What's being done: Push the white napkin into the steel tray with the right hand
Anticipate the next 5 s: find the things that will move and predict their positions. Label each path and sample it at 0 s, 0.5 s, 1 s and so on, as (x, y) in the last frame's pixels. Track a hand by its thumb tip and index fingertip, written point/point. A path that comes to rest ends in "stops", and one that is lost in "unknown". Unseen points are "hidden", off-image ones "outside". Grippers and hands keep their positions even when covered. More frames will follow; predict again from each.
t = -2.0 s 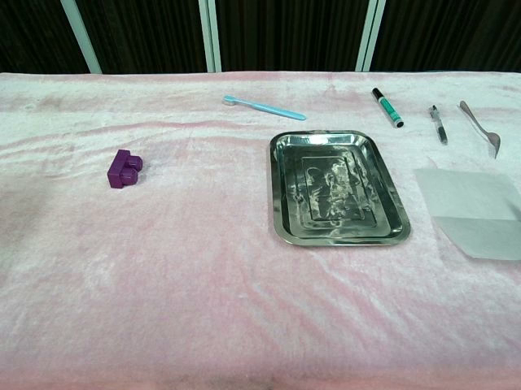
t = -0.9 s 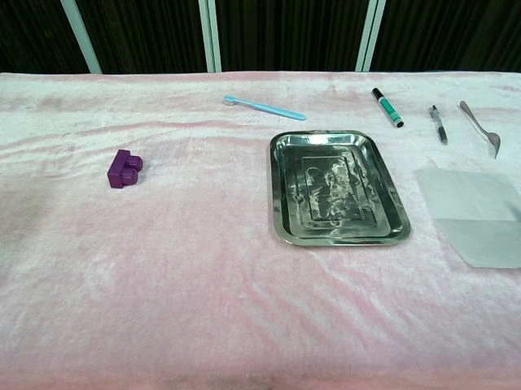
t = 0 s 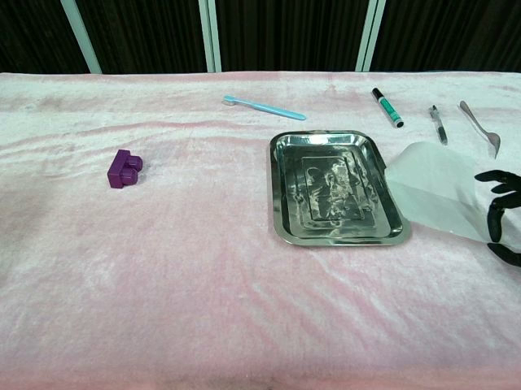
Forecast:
white napkin: (444, 191) (403, 174) (355, 184) (351, 189) (345, 191) (343, 186) (342, 183) (343, 183) (344, 184) (345, 186) (339, 183)
right robot hand: (489, 245)/(496, 240) (439, 229)/(444, 223) (417, 213)/(422, 208) (411, 221)/(416, 216) (400, 229)/(405, 223) (393, 224)/(398, 218) (390, 221)/(396, 215) (390, 222)/(395, 216) (389, 224)/(395, 219) (392, 228)/(396, 223) (388, 226)/(370, 192)

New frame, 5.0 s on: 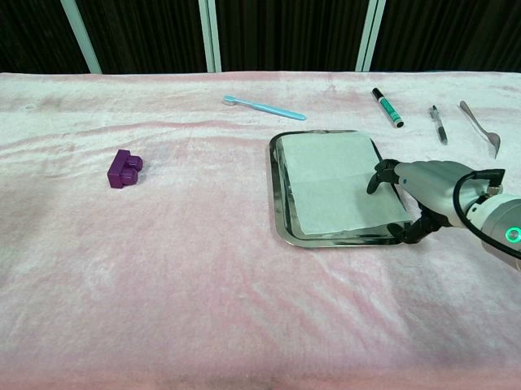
right robot hand: (388, 226)/(370, 192) (383, 209)/(364, 172) (361, 193)/(343, 150) (348, 207)/(330, 161) (347, 218)/(326, 173) (349, 219)/(327, 176) (351, 218)/(330, 178) (349, 219)/(328, 177) (346, 220)/(326, 176) (344, 213)/(324, 168) (381, 178)/(360, 120)

